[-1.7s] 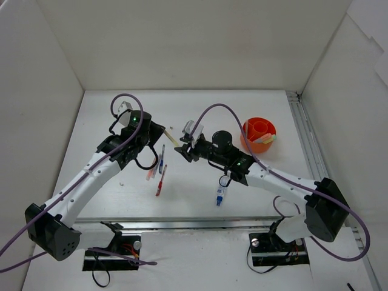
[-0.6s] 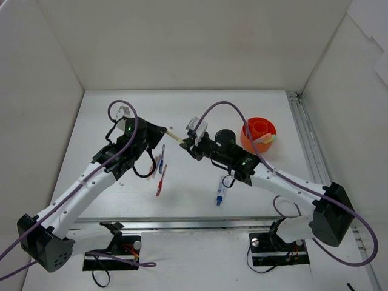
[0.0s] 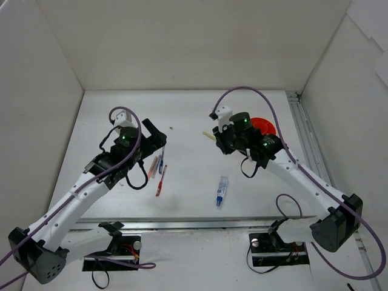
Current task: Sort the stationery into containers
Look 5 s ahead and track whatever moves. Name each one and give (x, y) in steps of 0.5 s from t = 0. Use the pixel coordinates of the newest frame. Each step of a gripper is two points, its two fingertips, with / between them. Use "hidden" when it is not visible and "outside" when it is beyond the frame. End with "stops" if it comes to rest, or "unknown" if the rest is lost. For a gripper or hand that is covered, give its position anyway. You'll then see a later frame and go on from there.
yellow highlighter: (214, 138) (238, 131) (249, 129) (250, 139) (245, 158) (242, 169) (242, 172) (242, 172) (240, 172) hidden hidden
robot's left gripper: (146, 146)/(164, 135) (135, 154)/(156, 147) (132, 156)/(154, 151) (130, 159)/(152, 154) (133, 161)/(154, 156) (134, 163)/(156, 159) (134, 165)/(155, 162) (133, 165)/(155, 162) (131, 165)/(153, 161) stops
robot's right gripper: (217, 143)/(218, 142) (255, 133)/(256, 132) (253, 133)/(254, 133) (249, 135)/(255, 132) (248, 128)/(256, 123) (232, 165)/(247, 152) (232, 174)/(245, 161) (234, 175)/(241, 168) (235, 172)/(235, 171) (228, 145)/(229, 145) (245, 113)/(247, 113)

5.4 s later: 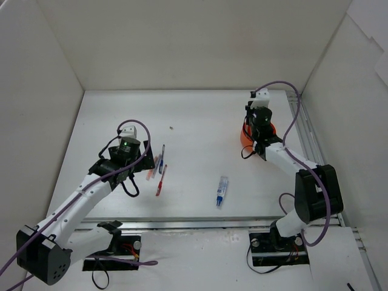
orange highlighter: (152, 168) (152, 168) (152, 168) (152, 168) (152, 168) (153, 168) (155, 168) (156, 168) (151, 167) (145, 166) (149, 159)
robot's left gripper: (129, 164)/(151, 160) (130, 164)/(151, 161) (130, 165)/(152, 162) (133, 165)/(155, 162) (133, 157)/(153, 155) (133, 159)/(153, 158) (135, 163)/(154, 162) (136, 163)/(156, 162) (139, 165)/(158, 164) (145, 165)/(152, 165) (149, 164)/(149, 164)
robot's right gripper: (252, 109)/(253, 109) (250, 114)/(251, 114) (244, 119)/(256, 119) (235, 112)/(257, 110) (234, 128)/(254, 124) (235, 133)/(255, 130) (236, 133)/(256, 130) (236, 134)/(256, 130) stops

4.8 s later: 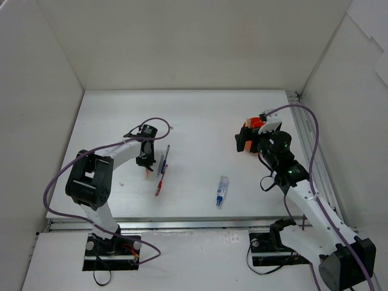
orange highlighter: (147, 166) (151, 149) (161, 138) (171, 145) (170, 146) (170, 146) (172, 146) (192, 145) (238, 132) (249, 127) (249, 126)
robot's left gripper: (148, 165)/(148, 165) (151, 147)/(152, 147) (165, 138)/(166, 137) (172, 144)/(172, 144) (170, 146)/(170, 146) (170, 146)/(170, 146) (171, 146)/(172, 145) (158, 155)/(174, 141) (128, 158)/(144, 142) (118, 157)/(136, 143) (124, 155)/(143, 144)
robot's right gripper: (236, 135)/(257, 131) (221, 151)/(239, 138) (196, 158)/(211, 145) (177, 161)/(191, 149) (173, 159)/(181, 151) (173, 155)/(174, 154) (176, 154)/(177, 153) (198, 151)/(199, 150) (248, 138)/(249, 137) (259, 134)/(260, 133) (257, 131)/(258, 130)

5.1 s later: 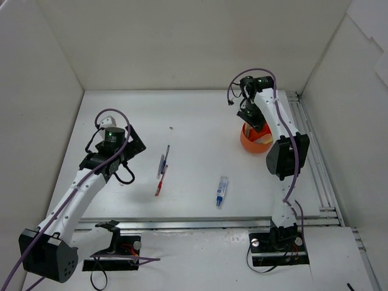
robot's left gripper: (124, 155)/(142, 144) (122, 156)/(140, 145) (121, 156)/(140, 145) (120, 158)/(139, 147) (125, 158)/(145, 151) (143, 163)/(163, 161) (145, 157)/(164, 155) (143, 159)/(162, 157) (145, 158)/(164, 156) (153, 158)/(160, 157) (159, 158)/(159, 158)
robot's right gripper: (258, 132)/(259, 131) (253, 133)/(254, 132) (247, 134)/(254, 126) (249, 123)/(267, 110) (230, 134)/(250, 124) (226, 157)/(246, 148) (227, 159)/(247, 151) (228, 160)/(249, 152) (228, 161)/(249, 153) (229, 161)/(250, 153) (232, 162)/(254, 156)

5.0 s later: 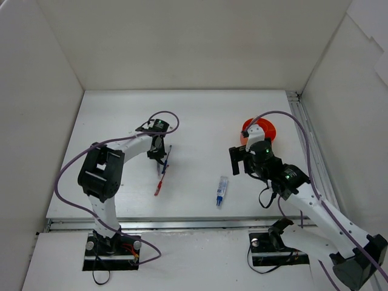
pale purple highlighter: (158, 165) (156, 148) (170, 155) (171, 154) (183, 149) (215, 136) (241, 125) (251, 124) (251, 125) hidden hidden
robot's left gripper: (159, 158)/(159, 158) (155, 138)/(156, 138) (165, 140)/(166, 140) (167, 143)/(167, 143) (166, 147)/(166, 146) (154, 155)/(172, 143) (139, 154)/(158, 141) (138, 156)/(156, 145) stops
robot's right gripper: (232, 162)/(254, 155) (210, 164)/(228, 155) (175, 168)/(189, 155) (170, 163)/(178, 156) (173, 162)/(174, 161) (213, 146)/(214, 145) (253, 134)/(254, 133) (255, 127)/(256, 125) (262, 124)/(262, 123) (259, 126)/(260, 125) (257, 130)/(260, 121)

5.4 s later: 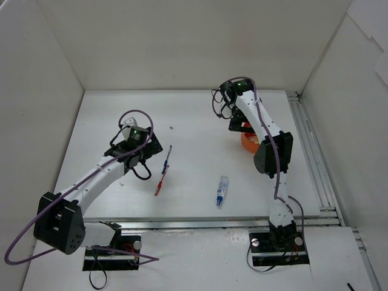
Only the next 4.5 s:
blue pen: (167, 159) (167, 159) (167, 159) (167, 159) (167, 159) (163, 158) (157, 149) (173, 149) (178, 155) (180, 155)
robot's left gripper: (140, 156)/(158, 147) (137, 155)/(156, 146) (140, 159)/(161, 157) (155, 152)/(172, 152) (162, 155)/(170, 155) (165, 152)/(165, 152) (157, 143)/(157, 143) (167, 135)/(168, 135) (173, 147)/(173, 147) (175, 147)/(175, 147)
robot's right gripper: (256, 133)/(261, 113) (259, 132)/(266, 110) (240, 128)/(265, 122) (225, 148)/(247, 143) (231, 151)/(253, 148) (233, 151)/(255, 149) (232, 149)/(255, 144) (200, 156)/(217, 143) (187, 168)/(200, 151) (185, 169)/(191, 159)

